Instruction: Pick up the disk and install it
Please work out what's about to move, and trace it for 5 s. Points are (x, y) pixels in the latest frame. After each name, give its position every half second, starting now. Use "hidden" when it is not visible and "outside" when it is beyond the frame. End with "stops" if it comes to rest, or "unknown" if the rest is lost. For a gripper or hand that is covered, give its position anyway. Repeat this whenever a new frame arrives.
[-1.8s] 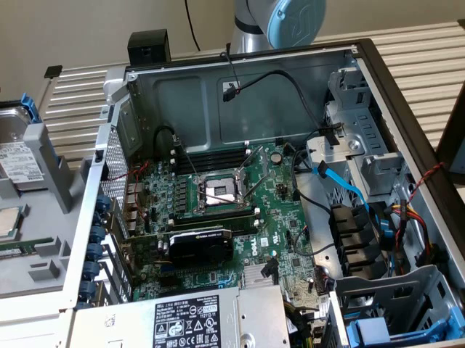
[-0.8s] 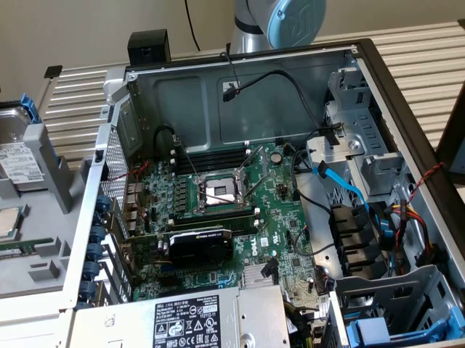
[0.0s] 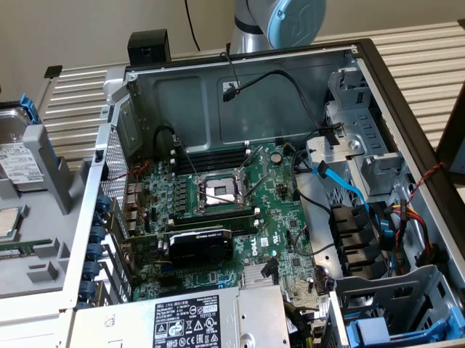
hard disk in blue caddy: (17, 147) (17, 147) (17, 147) (17, 147) (17, 146) (16, 144) (14, 138) (11, 131) (8, 122) (5, 111) (1, 98)

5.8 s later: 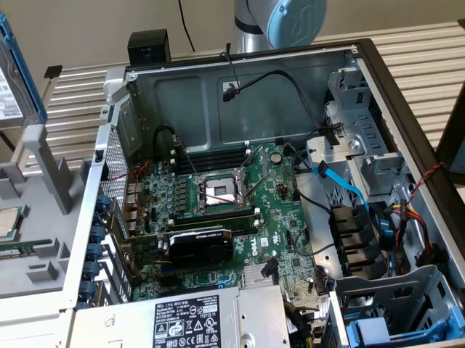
hard disk in blue caddy: (0, 78) (1, 67) (2, 56) (4, 45) (6, 33) (7, 24) (9, 16) (10, 10) (11, 7) (12, 6) (19, 7)

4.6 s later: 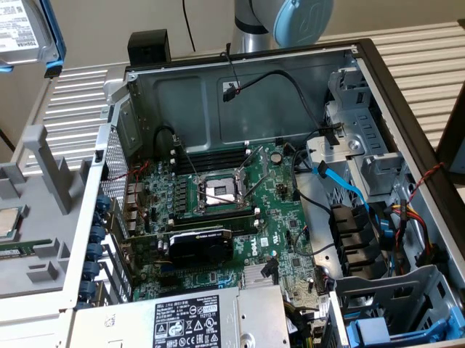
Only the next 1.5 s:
hard disk in blue caddy: (12, 6) (21, 7) (30, 9) (39, 11)

